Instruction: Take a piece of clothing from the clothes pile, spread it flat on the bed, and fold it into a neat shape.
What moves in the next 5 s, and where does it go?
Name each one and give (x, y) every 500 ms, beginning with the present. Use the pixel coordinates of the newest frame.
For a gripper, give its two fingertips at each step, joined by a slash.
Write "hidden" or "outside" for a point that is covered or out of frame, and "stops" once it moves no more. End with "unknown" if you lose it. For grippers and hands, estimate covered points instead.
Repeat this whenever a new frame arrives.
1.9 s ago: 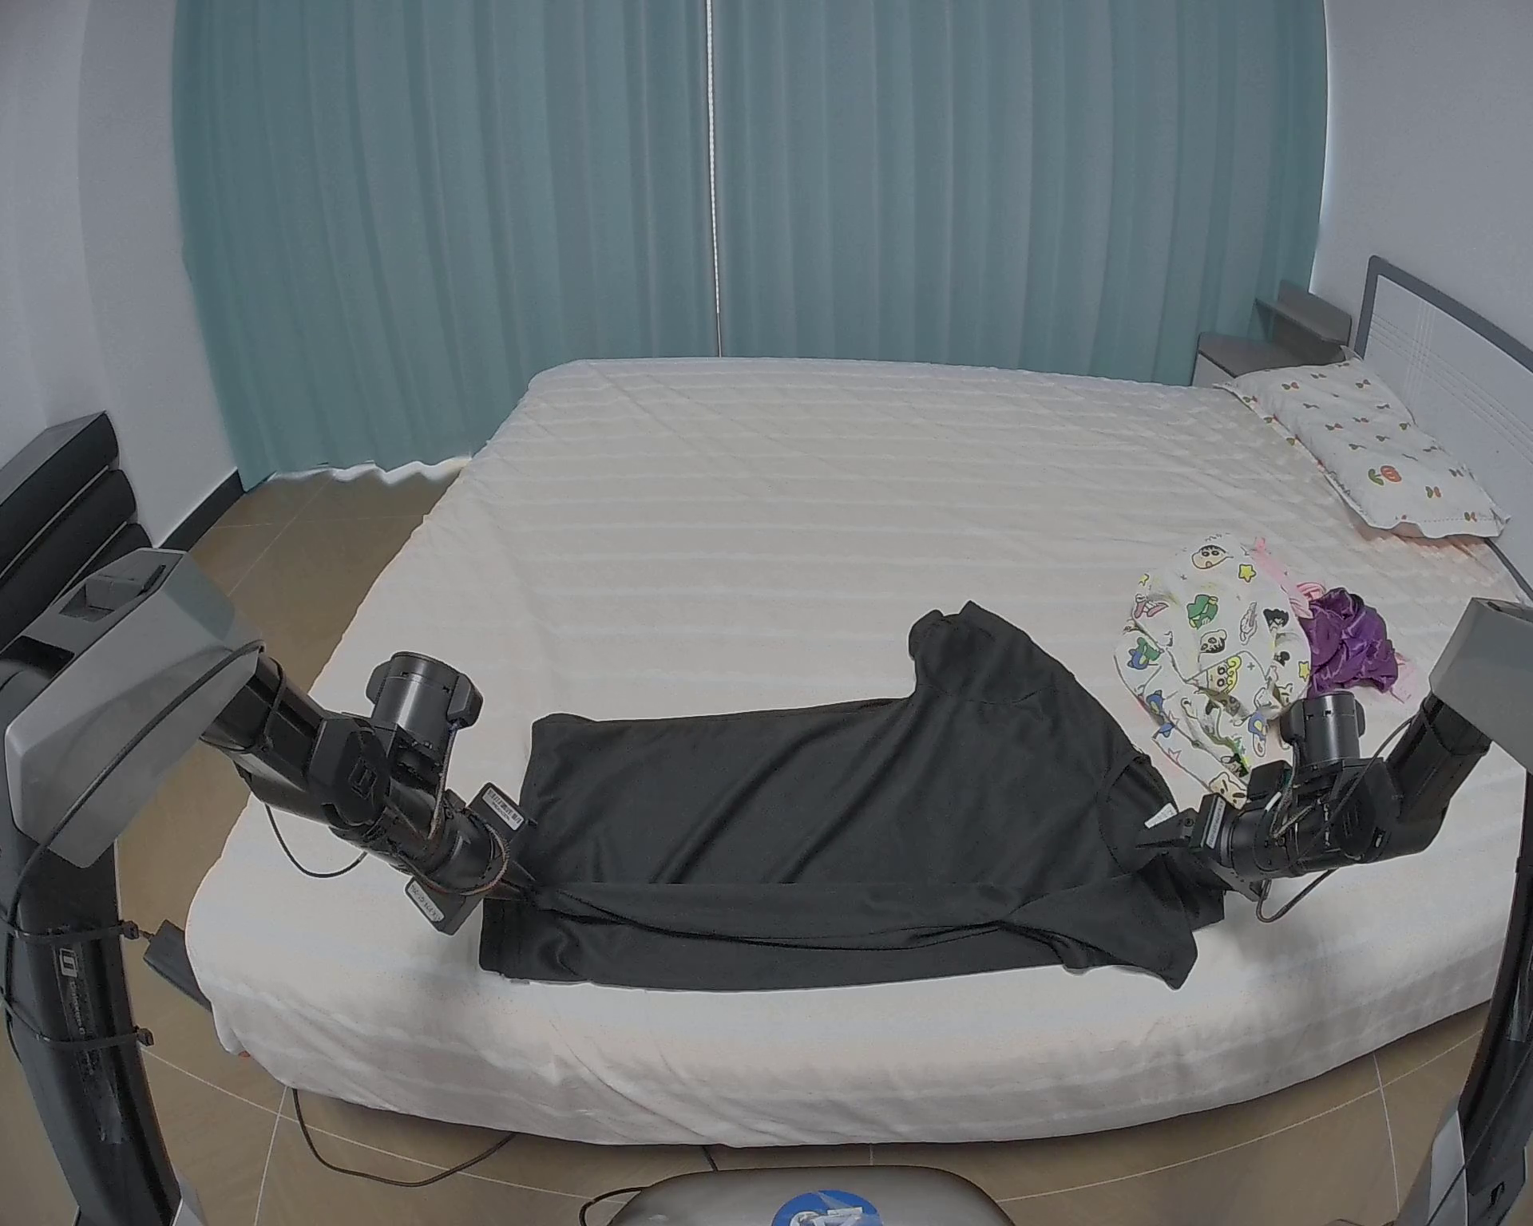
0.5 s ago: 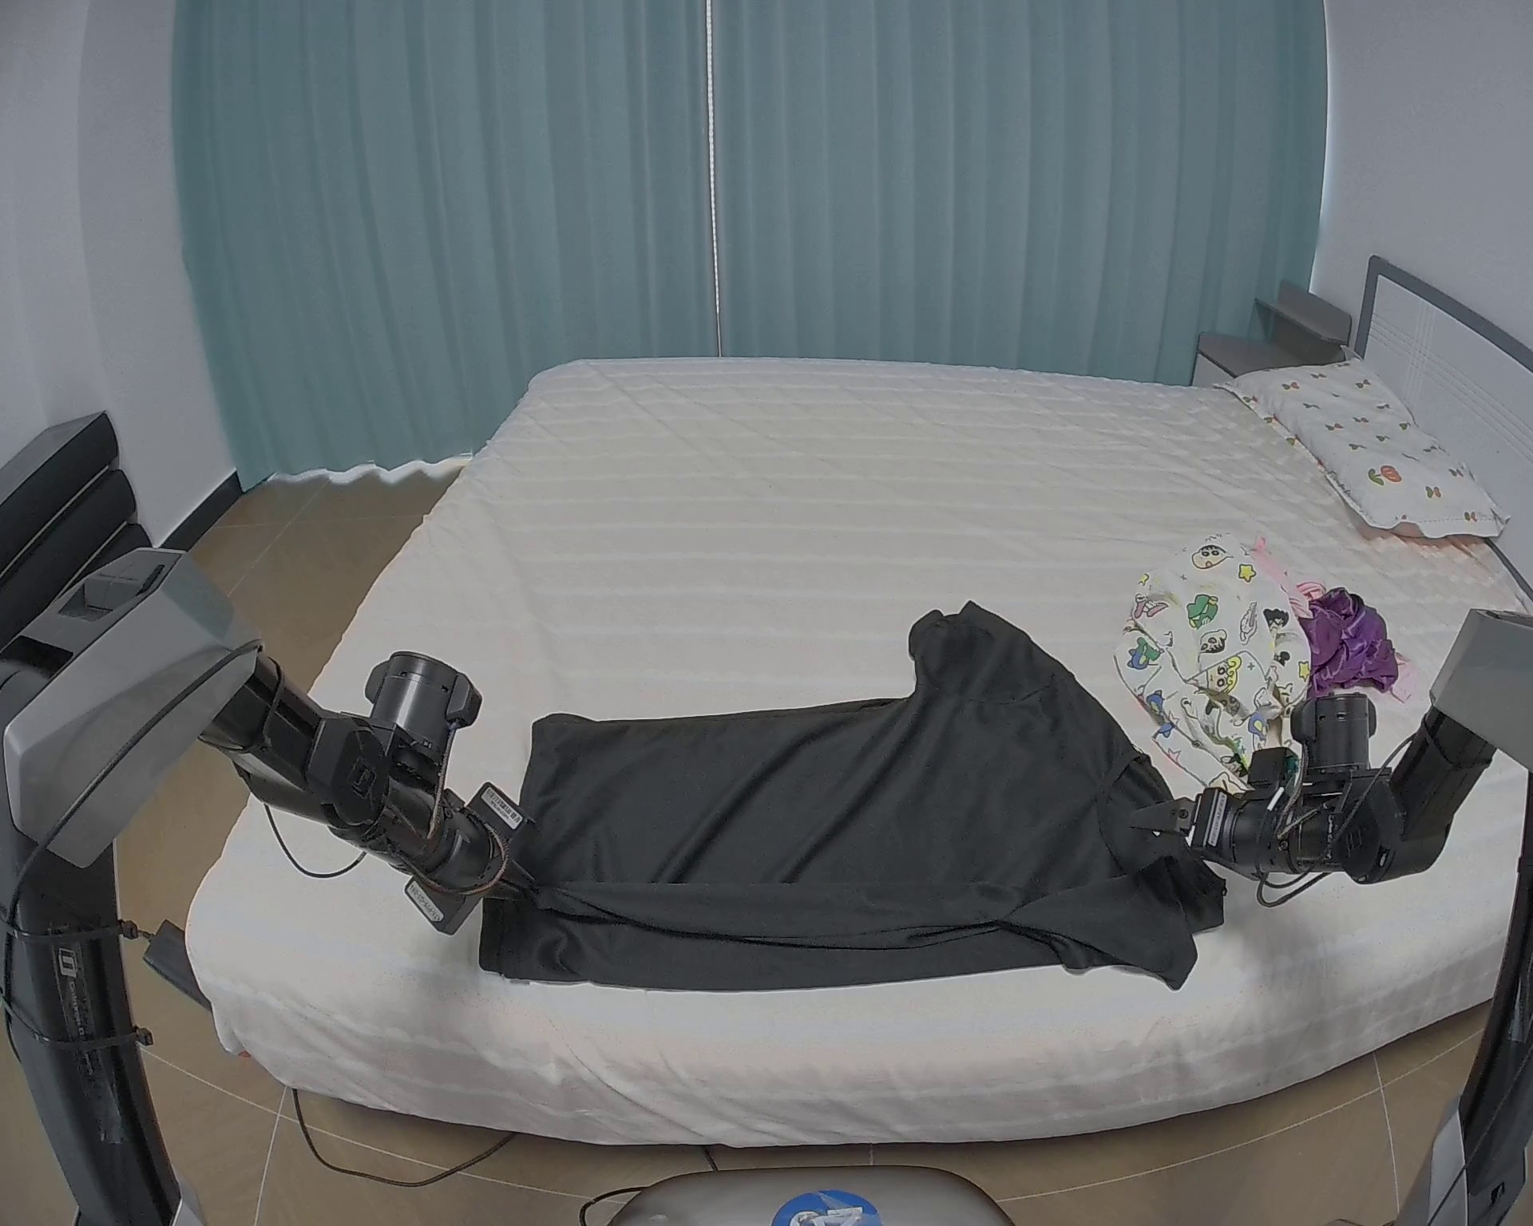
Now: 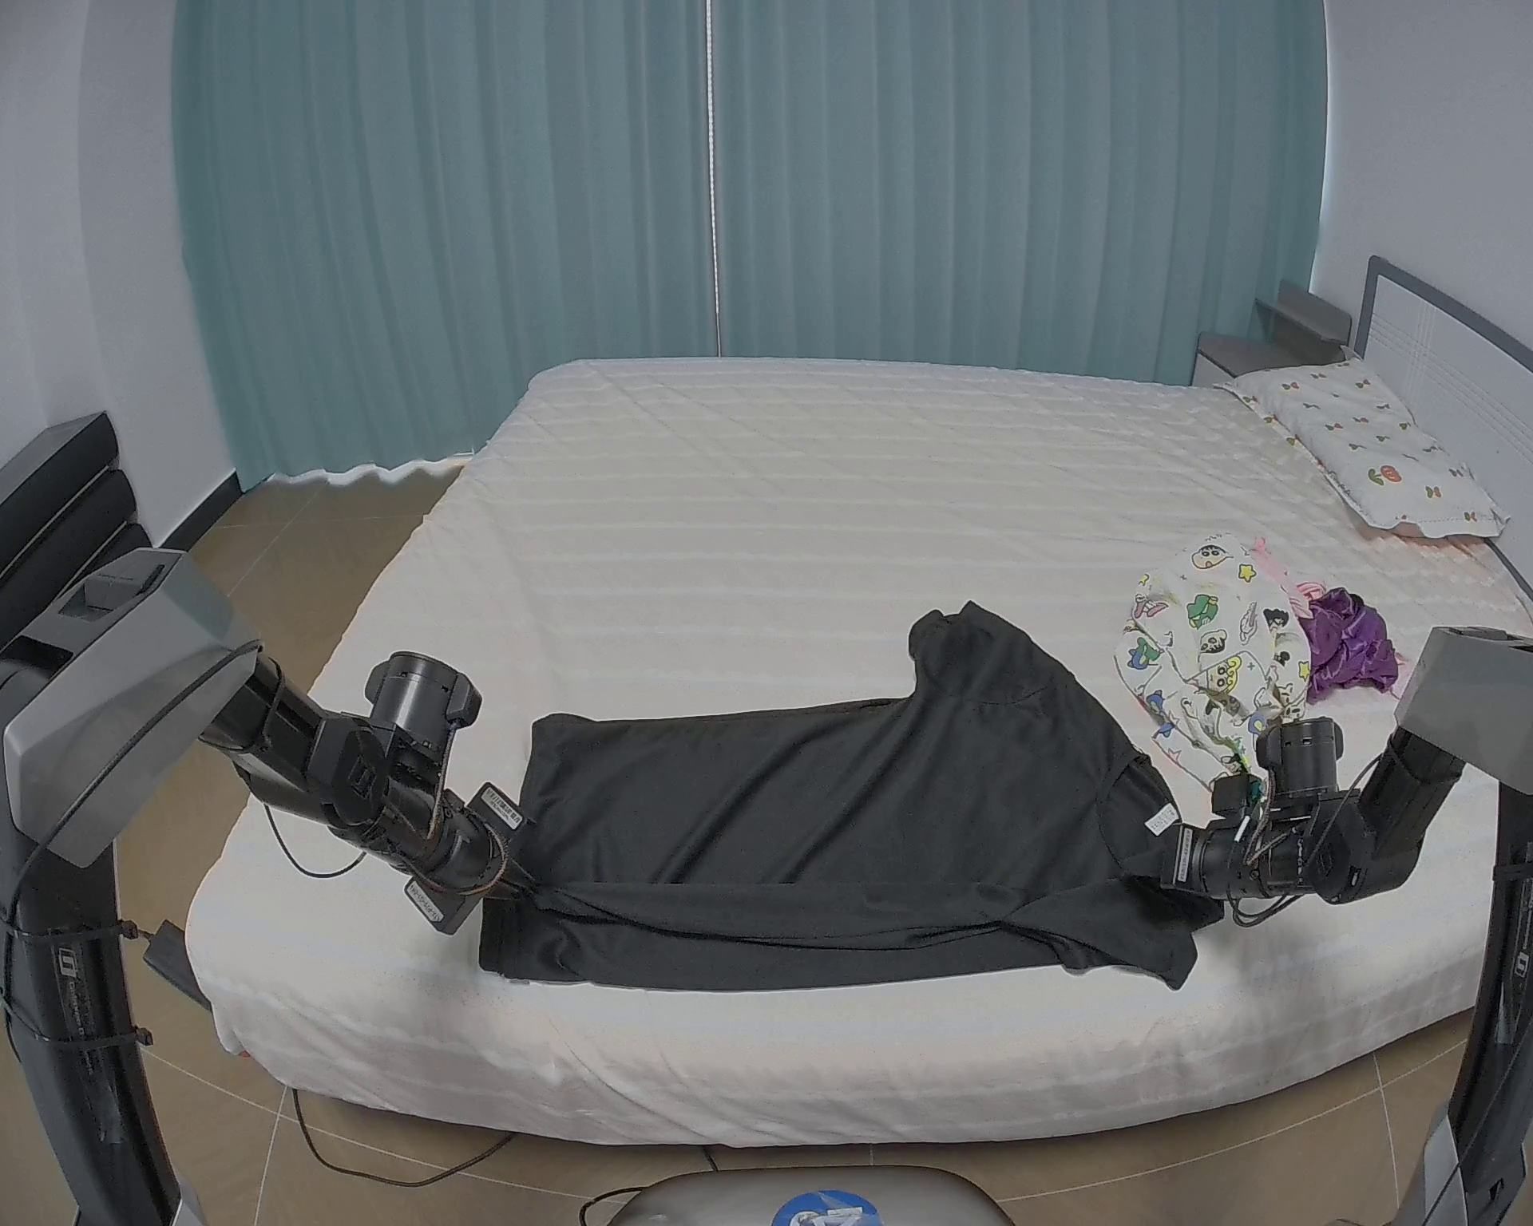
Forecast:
black T-shirt: (877, 836) (877, 836) (877, 832) (877, 828) (879, 829) (880, 835) (881, 845) (881, 859) (881, 875) (879, 879) (879, 838)
robot's left gripper: (526, 888)/(530, 883) (526, 888)/(530, 883) (522, 882)/(526, 877) (494, 887)/(499, 882) (494, 907)/(499, 902) (473, 961)/(479, 957) (465, 997)/(471, 995) (454, 1003)/(461, 1000) (431, 1023)/(437, 1022) (429, 1011)/(436, 1009) (454, 922)/(461, 919)
robot's right gripper: (1135, 861)/(1145, 863) (1170, 849)/(1173, 850) (1204, 813)/(1207, 815) (1229, 784)/(1231, 786) (1261, 796)/(1263, 799) (1278, 816)/(1279, 818) (1299, 854)/(1301, 856) (1301, 905)/(1303, 906) (1303, 937)/(1305, 938) (1299, 924)/(1301, 924) (1262, 831)/(1264, 832)

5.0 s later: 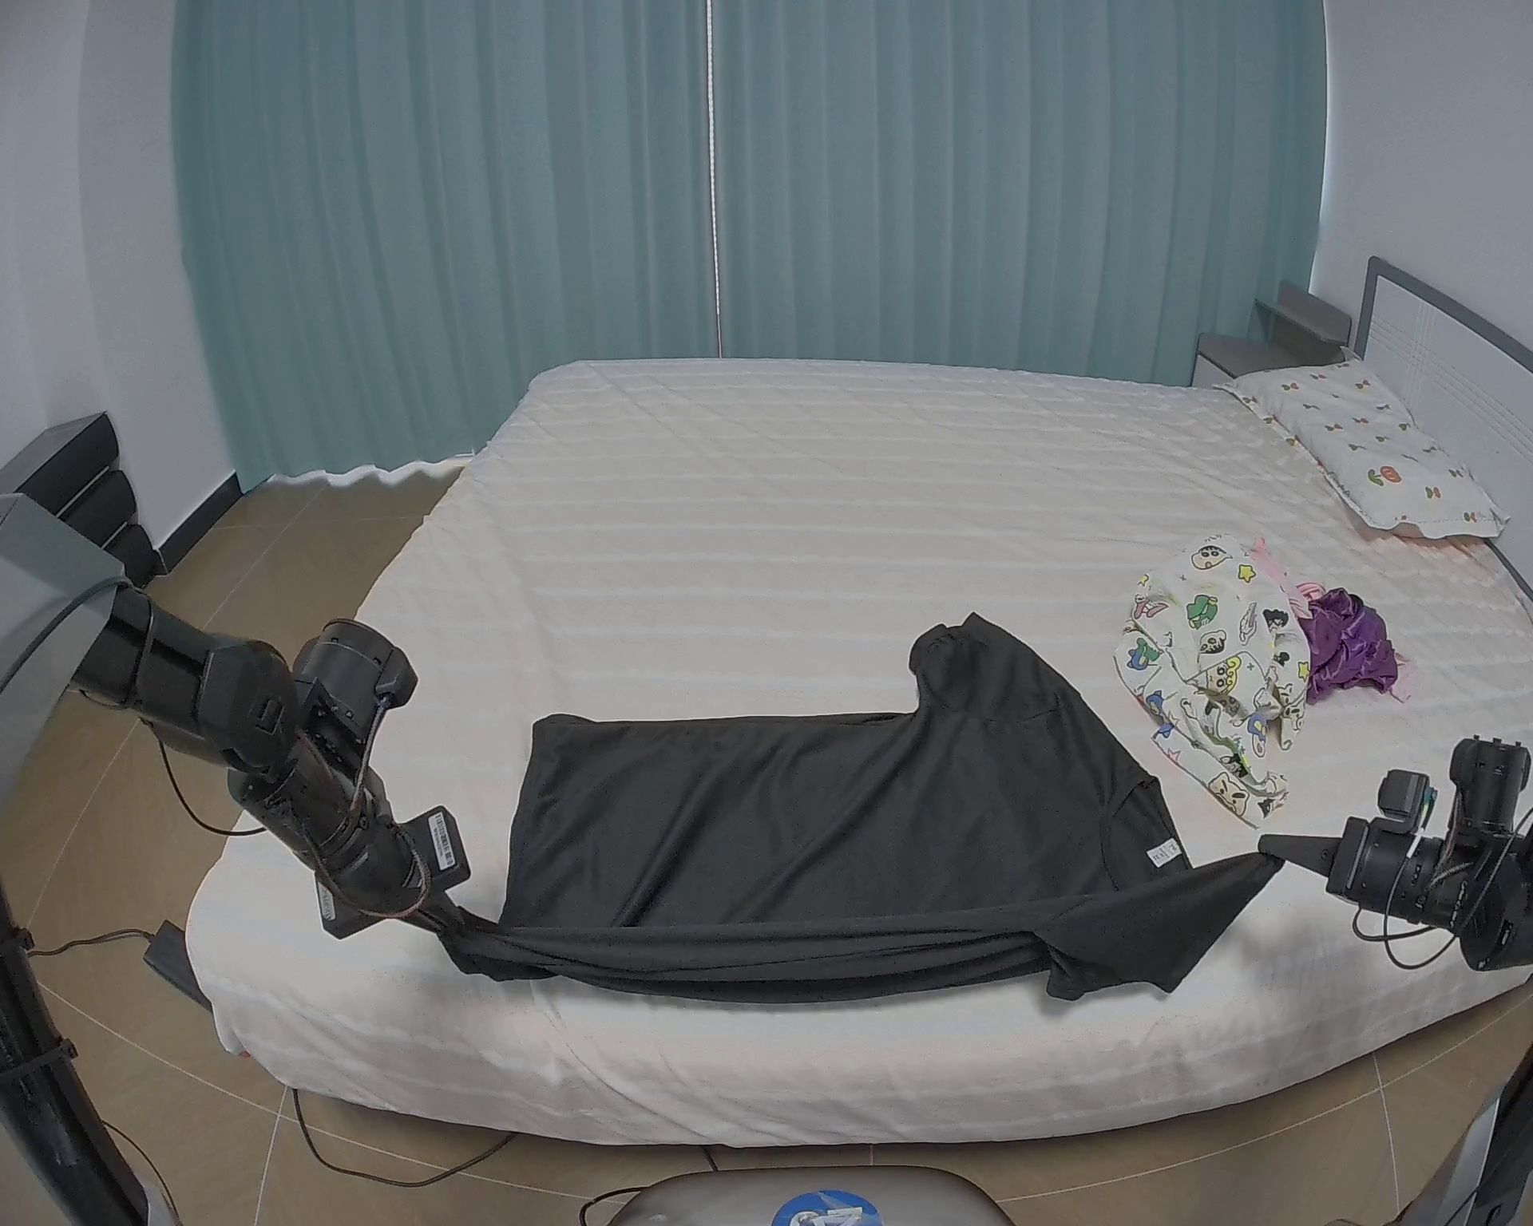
black T-shirt: (879, 838) (877, 844) (877, 845) (874, 850) (862, 870) (850, 891) stops
robot's left gripper: (454, 922)/(461, 919) (508, 877)/(514, 873) (516, 878)/(522, 874) (474, 903)/(556, 834) (456, 947)/(537, 863) (443, 972)/(524, 882) (450, 957)/(527, 869) (440, 956)/(520, 879) (462, 945)/(513, 901) (467, 911)/(471, 907) (453, 911)/(483, 876)
robot's right gripper: (1262, 831)/(1264, 832) (1204, 809)/(1207, 810) (1191, 811)/(1194, 812) (1175, 782)/(1211, 814) (1220, 739)/(1238, 824) (1199, 759)/(1207, 849) (1181, 789)/(1194, 875) stops

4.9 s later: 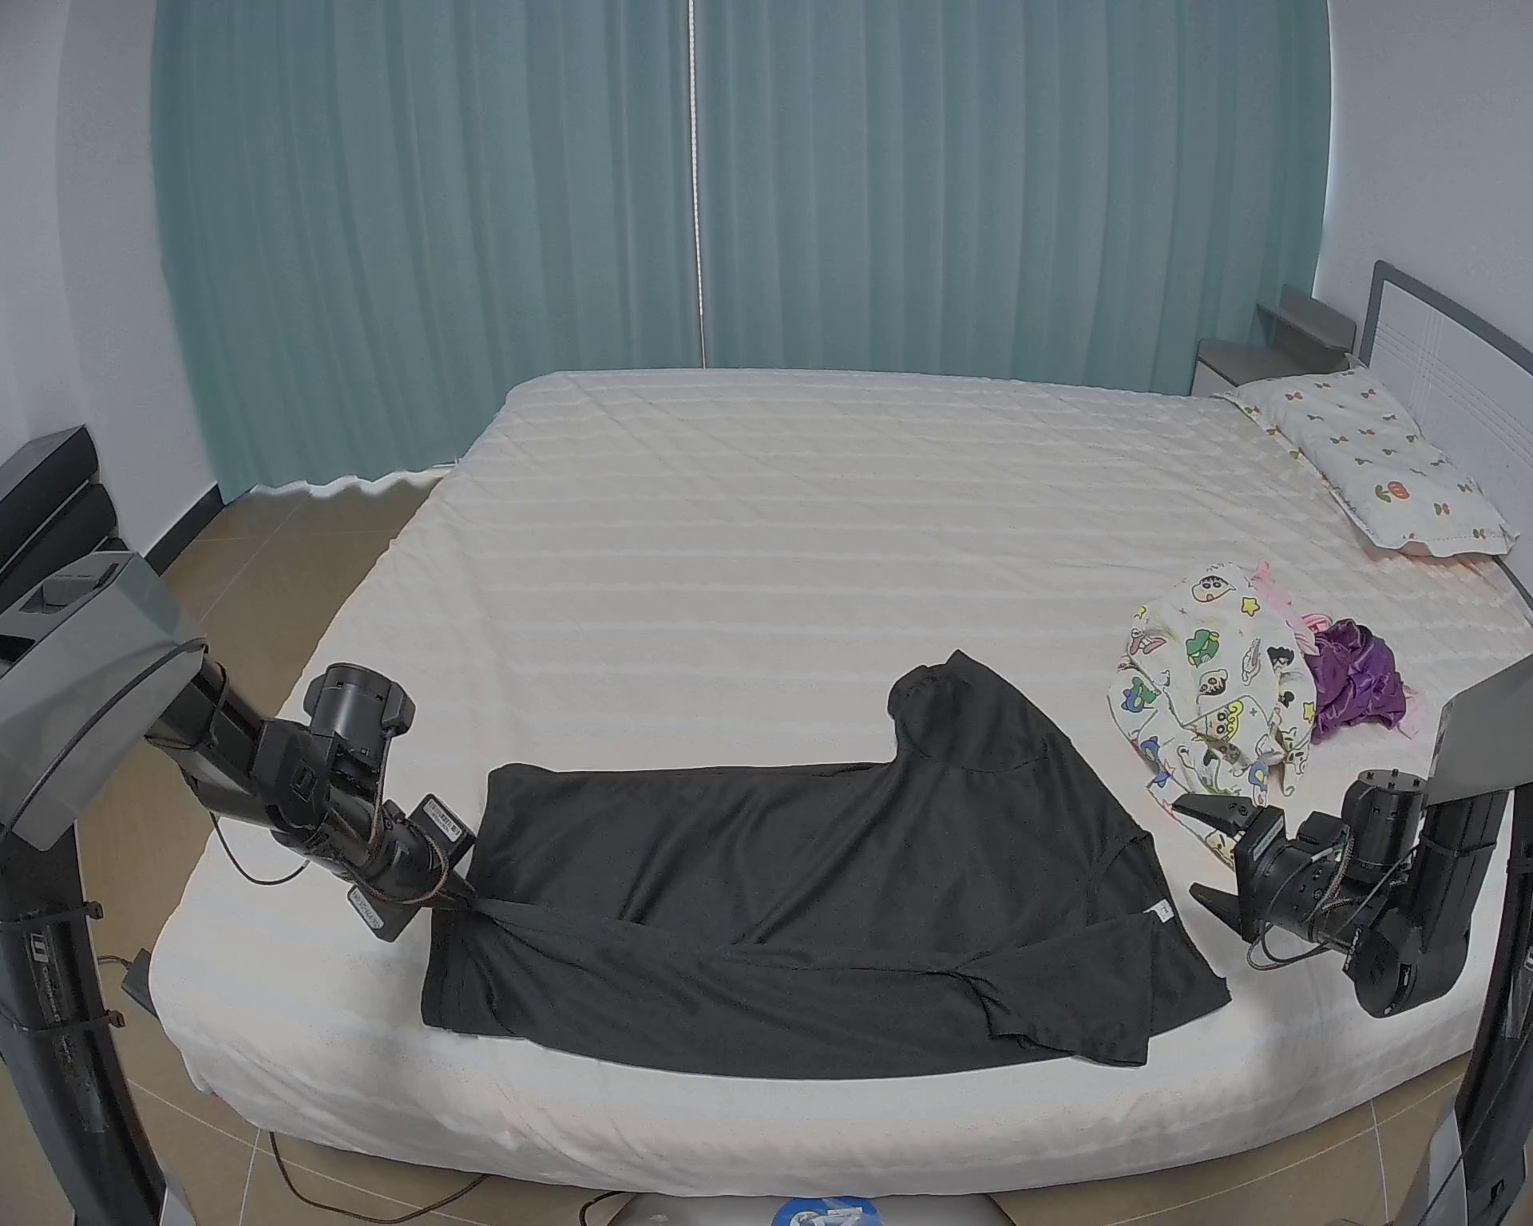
black T-shirt: (848, 900) (848, 900) (848, 900) (848, 900) (845, 902) (841, 907) (841, 907) (841, 907) (848, 909) (877, 917) (877, 917)
robot's left gripper: (464, 900)/(473, 890) (424, 976)/(505, 911) (416, 994)/(507, 969) (437, 1010)/(458, 1006) (429, 1028)/(435, 1027) (415, 1058)/(426, 1058) (379, 1036)/(470, 1019) (379, 1026)/(469, 1003) (377, 1022)/(466, 997) (396, 948)/(476, 894) (468, 790)/(543, 731)
robot's right gripper: (1182, 799)/(1197, 881) (1182, 799)/(1197, 882) (1182, 802)/(1197, 884) (1181, 803)/(1197, 885) (1181, 804)/(1197, 885) (1181, 805)/(1197, 886) (1181, 805)/(1197, 887) (1181, 807)/(1197, 889) (1181, 807)/(1197, 888) (1188, 778)/(1207, 857) (1173, 760)/(1212, 830)

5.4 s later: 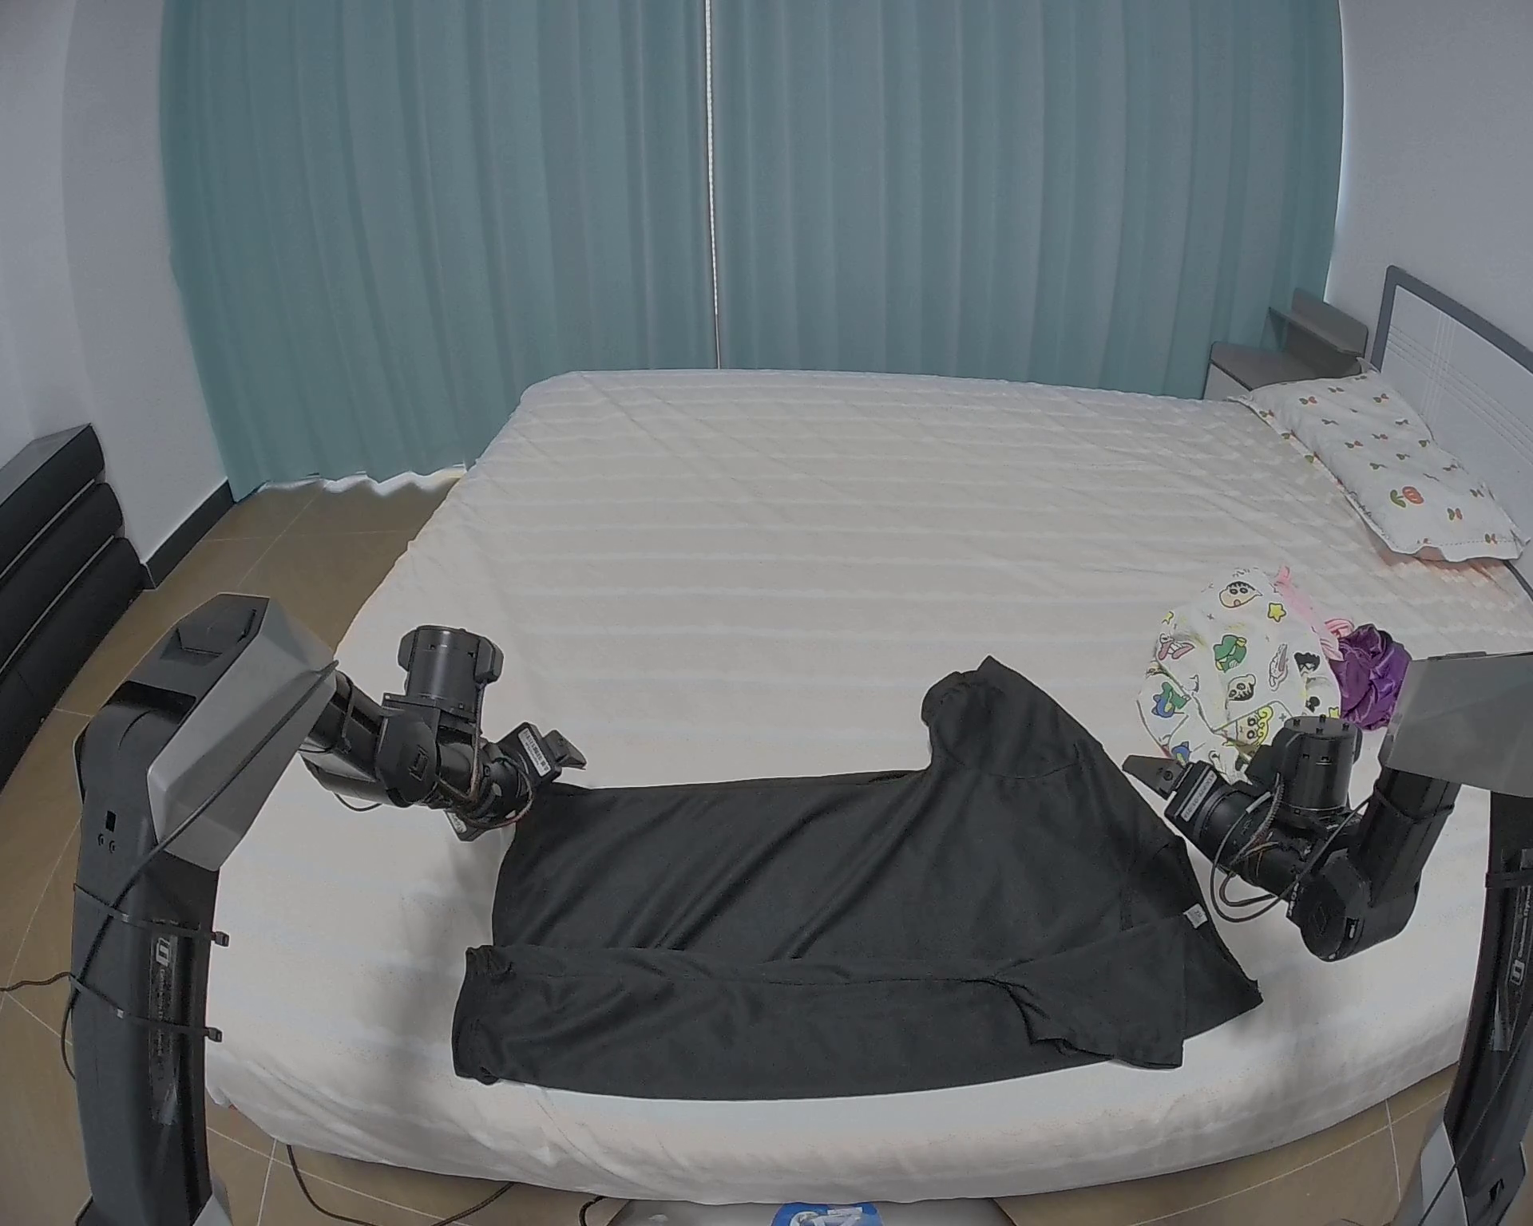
black T-shirt: (877, 917) (877, 917) (877, 917) (877, 918) (877, 919) (877, 917) (872, 906) (867, 893) (862, 892) (862, 908) (866, 946)
robot's left gripper: (508, 819)/(582, 766) (528, 816)/(577, 780) (543, 806)/(547, 803) (536, 813)/(540, 810) (532, 821)/(537, 817) (528, 815)/(532, 812) (508, 773)/(512, 769) (501, 778)/(505, 774) (496, 773)/(500, 769) (481, 791)/(486, 788) (478, 872)/(483, 870)
robot's right gripper: (1132, 759)/(1188, 813) (1113, 723)/(1171, 776) (1092, 701)/(1157, 744) (1058, 694)/(1129, 719) (1035, 710)/(1104, 732) (1075, 721)/(1079, 722) (1091, 687)/(1095, 688) (1108, 648)/(1112, 650) (1121, 669)/(1125, 671) (1139, 702)/(1143, 705) (1164, 813)/(1168, 814)

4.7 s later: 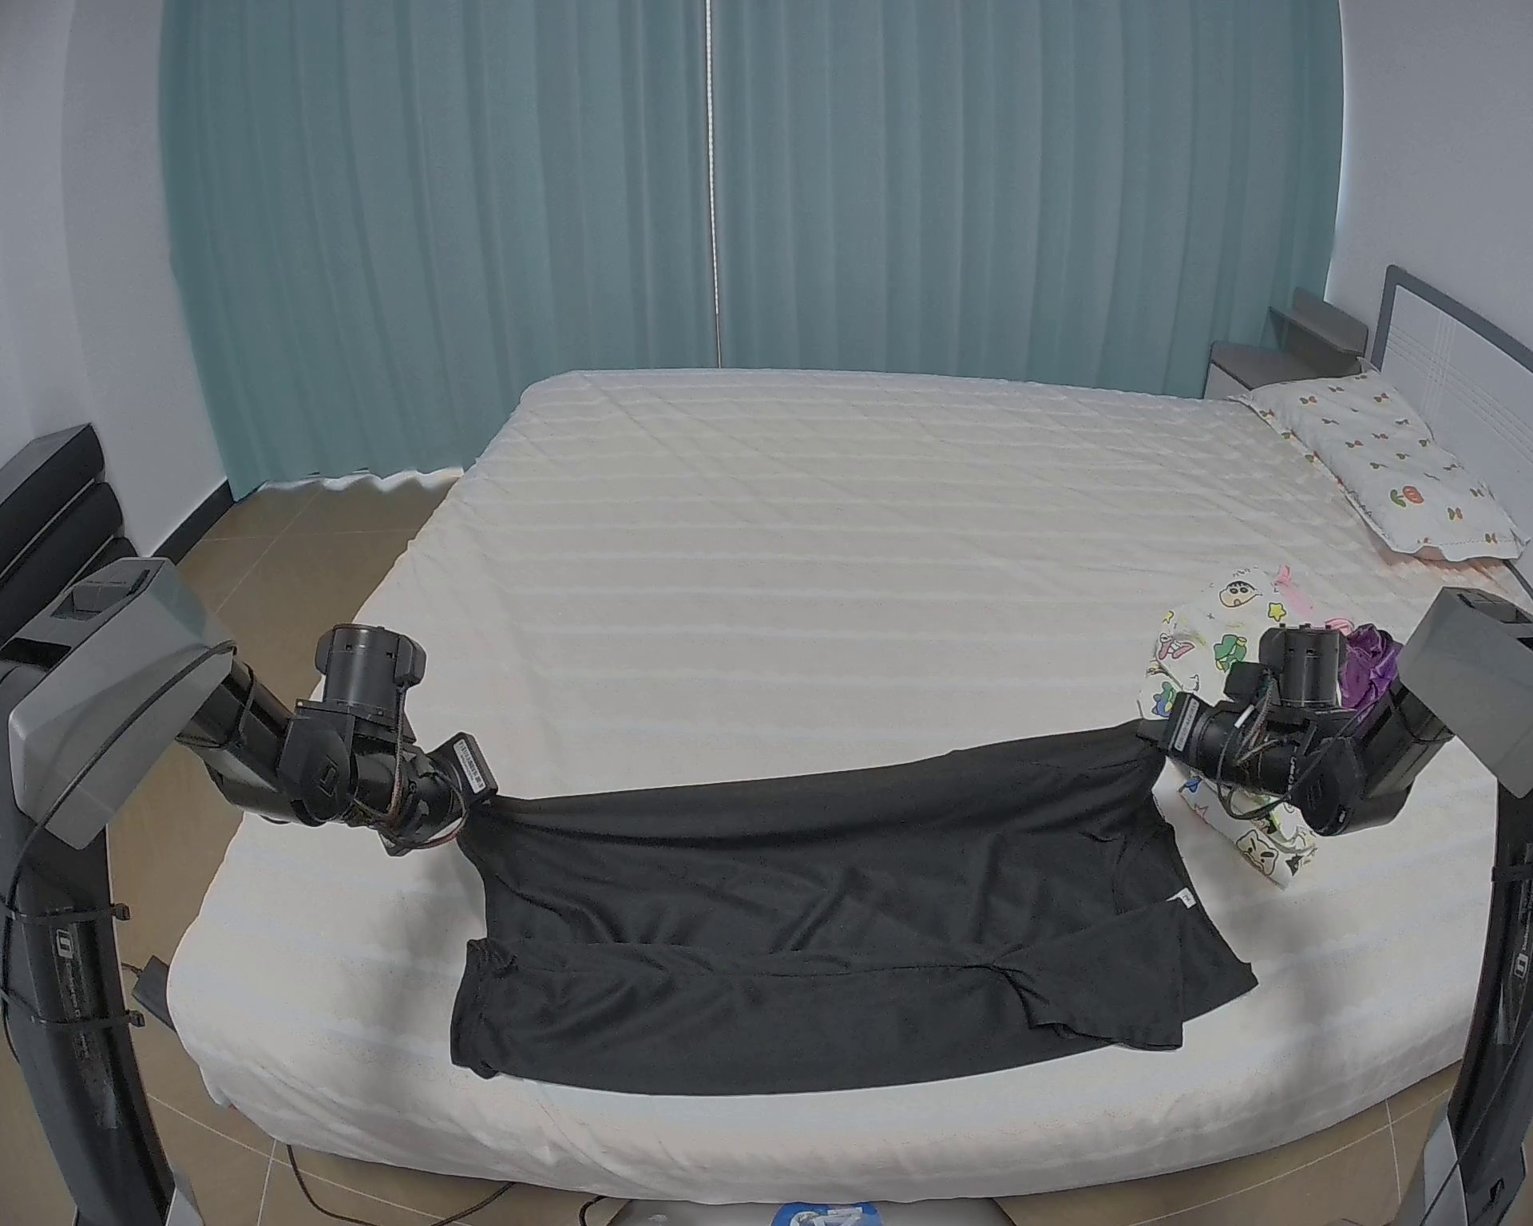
black T-shirt: (865, 922) (867, 963) stops
robot's left gripper: (478, 810)/(483, 807) (484, 913)/(489, 911) (492, 953)/(497, 951) (456, 977)/(543, 933) (426, 966)/(506, 913) (425, 974)/(507, 922) (425, 977)/(507, 925) (438, 953)/(510, 881) (455, 942)/(504, 894) (472, 916)/(476, 912) (458, 871)/(462, 867)
robot's right gripper: (1152, 731)/(1155, 733) (1164, 853)/(1168, 854) (1125, 878)/(1183, 891) (1101, 808)/(1160, 841) (1075, 826)/(1134, 856) (1116, 859)/(1119, 861) (1131, 858)/(1166, 876) (1145, 834)/(1199, 893) (1143, 855)/(1192, 929) (1129, 878)/(1183, 952) (1128, 879)/(1176, 959)

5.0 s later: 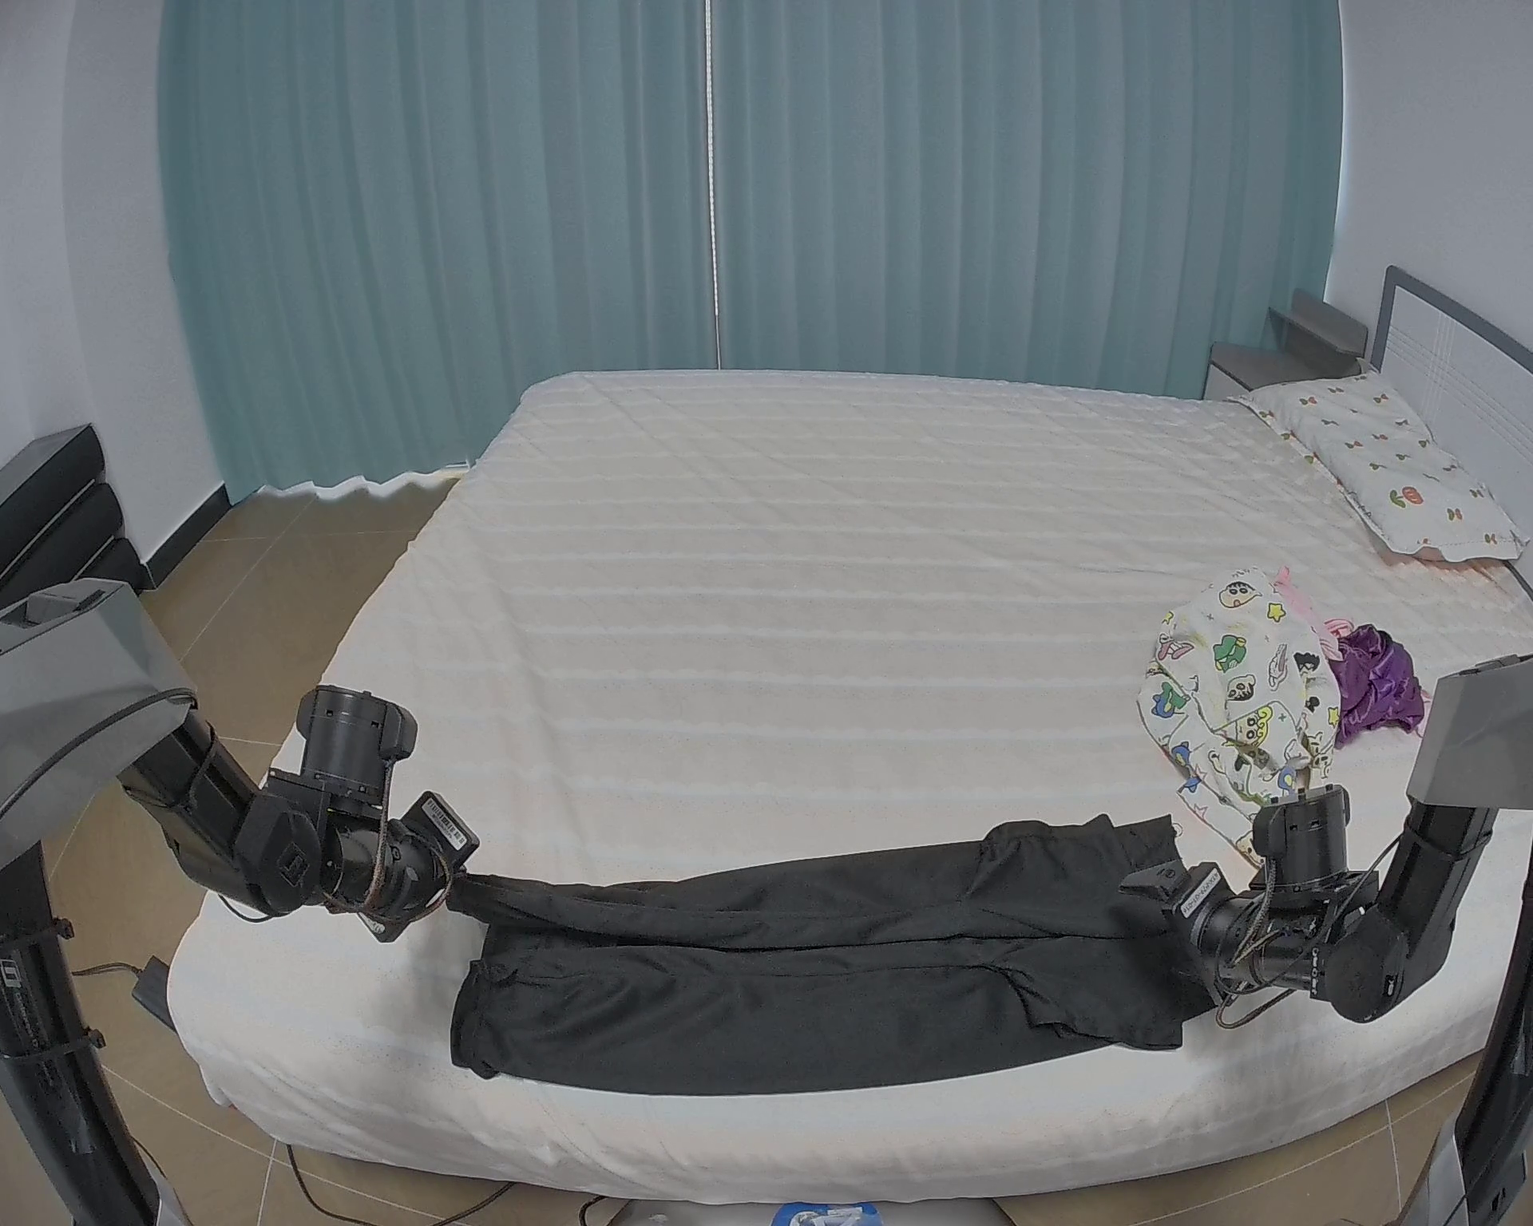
black T-shirt: (862, 965) (862, 965) (862, 965) (857, 956) (842, 935) (839, 941) (848, 963) stops
robot's left gripper: (458, 871)/(462, 867) (456, 862)/(460, 857) (457, 861)/(461, 857) (457, 832)/(461, 828) (430, 729)/(434, 724) (428, 828)/(432, 823) (436, 914)/(440, 910) (410, 982)/(494, 929) (415, 1025)/(502, 970) (430, 1049)/(529, 1017) (459, 1065)/(465, 1063)
robot's right gripper: (1128, 879)/(1176, 959) (1100, 862)/(1150, 943) (1120, 897)/(1128, 909) (1137, 846)/(1139, 851) (1161, 696)/(1162, 701) (1165, 795)/(1167, 800) (1156, 871)/(1159, 875) (1133, 846)/(1183, 918) (1147, 857)/(1190, 931) (1145, 882)/(1189, 952) (1150, 888)/(1193, 958)

